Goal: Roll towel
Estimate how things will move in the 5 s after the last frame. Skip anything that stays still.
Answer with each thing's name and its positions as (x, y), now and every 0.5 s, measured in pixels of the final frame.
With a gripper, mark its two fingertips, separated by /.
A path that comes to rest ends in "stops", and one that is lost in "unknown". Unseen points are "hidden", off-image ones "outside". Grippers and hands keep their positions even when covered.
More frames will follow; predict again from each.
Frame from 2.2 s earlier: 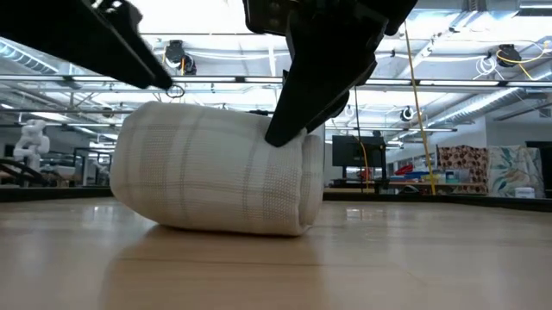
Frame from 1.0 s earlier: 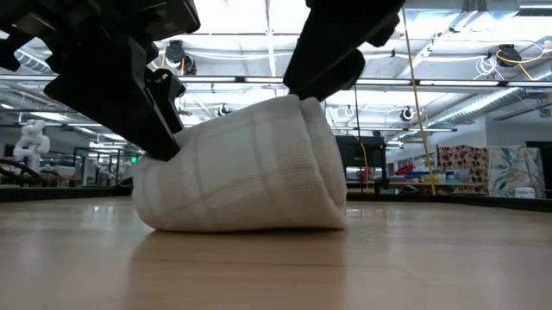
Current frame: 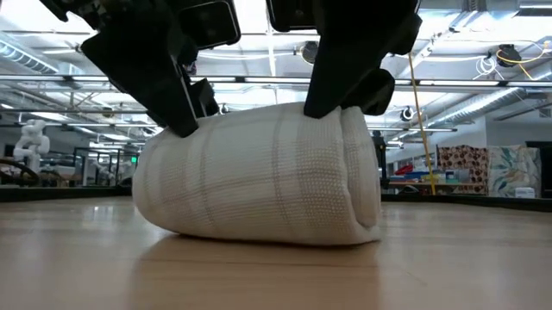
cream plaid towel: (259, 175) (262, 170) (265, 170) (258, 175) (227, 177) (222, 178) (230, 176) (239, 175) (210, 175) (181, 175) (165, 175)
robot's left gripper: (206, 157)/(187, 139) (205, 159)/(187, 141) (204, 160)/(187, 141) (209, 154)/(189, 134) (191, 111)/(156, 101) (189, 126)/(153, 120) (195, 132)/(159, 122) (192, 136)/(174, 128) (198, 112)/(187, 105) (139, 62)/(123, 52) (132, 72)/(59, 70)
robot's right gripper: (319, 119)/(321, 140) (340, 86)/(329, 112) (292, 52)/(322, 79) (303, 147)/(328, 151) (279, 157)/(308, 170) (257, 158)/(294, 182) (254, 154)/(297, 186) (287, 103)/(325, 148) (281, 147)/(334, 194) (256, 150)/(277, 171) (234, 138)/(257, 167)

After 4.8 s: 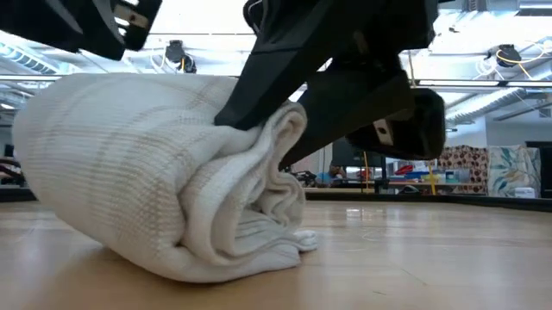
cream plaid towel: (164, 175) (165, 176) (167, 177) (171, 178) (188, 178) (209, 175) (230, 171) (229, 179) (226, 182) (233, 189) (246, 184)
robot's left gripper: (121, 51)/(83, 43) (126, 72)/outside (112, 86)/outside (152, 129)/(31, 145) (149, 149)/(33, 152) (177, 157)/(87, 142) (183, 151)/(92, 129) (182, 153)/(89, 128) (173, 44)/outside (206, 157)/(193, 153) (202, 175)/(195, 173)
robot's right gripper: (244, 147)/(268, 174) (228, 118)/(249, 152) (230, 116)/(250, 150) (242, 112)/(262, 148) (275, 109)/(314, 180) (313, 45)/(336, 121) outside/(243, 25) (208, 142)/(210, 143) (218, 174)/(219, 174) (223, 180)/(223, 180) (243, 77)/(243, 77)

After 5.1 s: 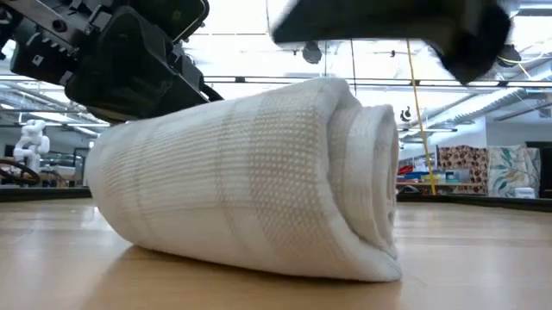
cream plaid towel: (248, 183) (250, 185) (231, 183) (233, 181) (236, 182) (231, 178) (222, 177) stops
robot's left gripper: (205, 176)/(199, 174) (212, 177)/(206, 175) (197, 119)/(184, 113) (230, 69)/(196, 40) (222, 132)/(186, 112) (216, 104)/(180, 79) outside outside (175, 2)/(174, 1) (173, 58)/(173, 58) (164, 70)/(163, 69)
robot's right gripper: (266, 46)/(266, 46) (318, 155)/(318, 155) (311, 155)/(311, 155) (311, 155)/(311, 155) (310, 152)/(310, 152) (307, 47)/(307, 47) outside outside (469, 58)/(469, 58) (421, 85)/(421, 85) (412, 105)/(412, 105)

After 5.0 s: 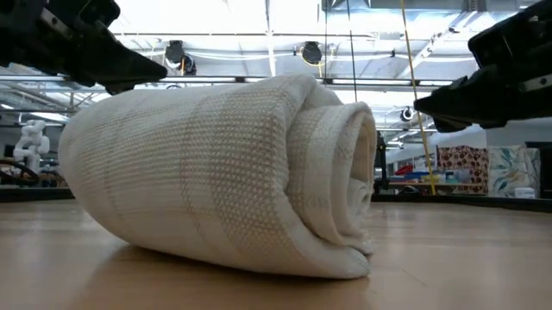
robot's left gripper: (165, 69)/(164, 69) (151, 62)/(150, 61) (135, 75)/(134, 74) (128, 66)/(128, 66) (124, 67)/(123, 66) (127, 69)/(127, 69) (129, 70)/(128, 69) (126, 68)/(125, 67) stops
robot's right gripper: (412, 106)/(412, 106) (410, 93)/(410, 93) (396, 89)/(396, 89) (402, 83)/(402, 83) (419, 72)/(419, 72) (435, 65)/(435, 65) (444, 68)/(444, 68) stops

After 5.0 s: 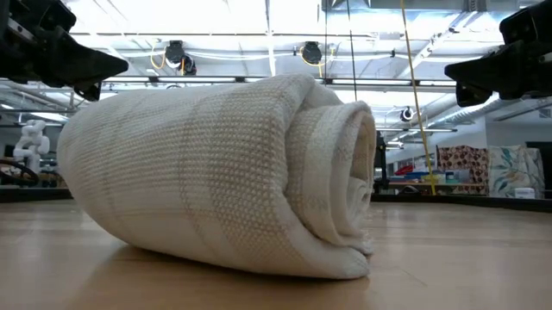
robot's left gripper: (124, 66)/(123, 66) (131, 64)/(131, 64) (141, 73)/(141, 73) (141, 75)/(141, 75) (143, 81)/(143, 81) stops

